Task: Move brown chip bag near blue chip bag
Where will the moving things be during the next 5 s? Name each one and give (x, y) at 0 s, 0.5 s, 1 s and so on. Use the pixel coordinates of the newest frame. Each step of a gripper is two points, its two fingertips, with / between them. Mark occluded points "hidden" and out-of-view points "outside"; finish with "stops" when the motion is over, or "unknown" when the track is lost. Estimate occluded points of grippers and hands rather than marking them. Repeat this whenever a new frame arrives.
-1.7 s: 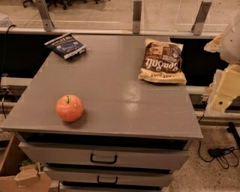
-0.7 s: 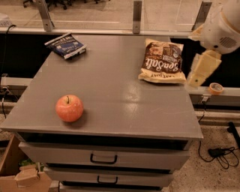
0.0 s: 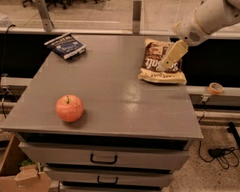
brown chip bag: (162, 62) (162, 62) (162, 62) (162, 62) (160, 65) (158, 69) stops
robot gripper: (159, 69)/(170, 30) (151, 64)/(166, 35) (147, 63)/(163, 40) (150, 59)/(157, 48) (149, 57)/(153, 51) (148, 55)/(150, 52) (146, 56)/(148, 53) (147, 59)/(149, 56) (148, 65)/(156, 54) (147, 69)/(163, 49) (145, 74)/(166, 52)

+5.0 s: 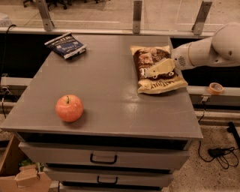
brown chip bag: (157, 70) (157, 70) (157, 67) (158, 65) stops
robot gripper: (145, 74)/(166, 52) (145, 78)/(166, 57) (146, 77)/(164, 60) (147, 75)/(162, 61) (147, 74)/(160, 61) (147, 74)/(160, 61) (147, 74)/(160, 61) (147, 74)/(160, 61) (147, 74)/(160, 61) (146, 74)/(160, 61) (146, 73)/(160, 60)

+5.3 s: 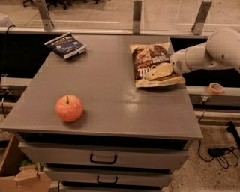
brown chip bag: (156, 66) (156, 66) (156, 66) (154, 67) (151, 66) (152, 63) (155, 56) (141, 55) (127, 51) (114, 46) (100, 40)
robot gripper: (144, 77)/(164, 57) (146, 73)/(166, 52) (145, 71)/(164, 51) (144, 71)/(155, 59) (146, 67)/(150, 61) (148, 61)/(150, 58) (152, 54)/(154, 50) (138, 54)/(140, 50) (124, 50)/(126, 46) (111, 43)/(113, 40) (97, 37)/(100, 35)

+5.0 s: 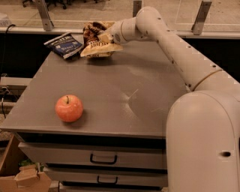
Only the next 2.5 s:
brown chip bag: (100, 40) (100, 41) (99, 42) (99, 43) stops
robot gripper: (97, 37)/(100, 35) (97, 39)/(99, 36) (95, 40)/(100, 34) (93, 44)/(104, 29) (95, 51)/(112, 23) (117, 39)/(137, 8)

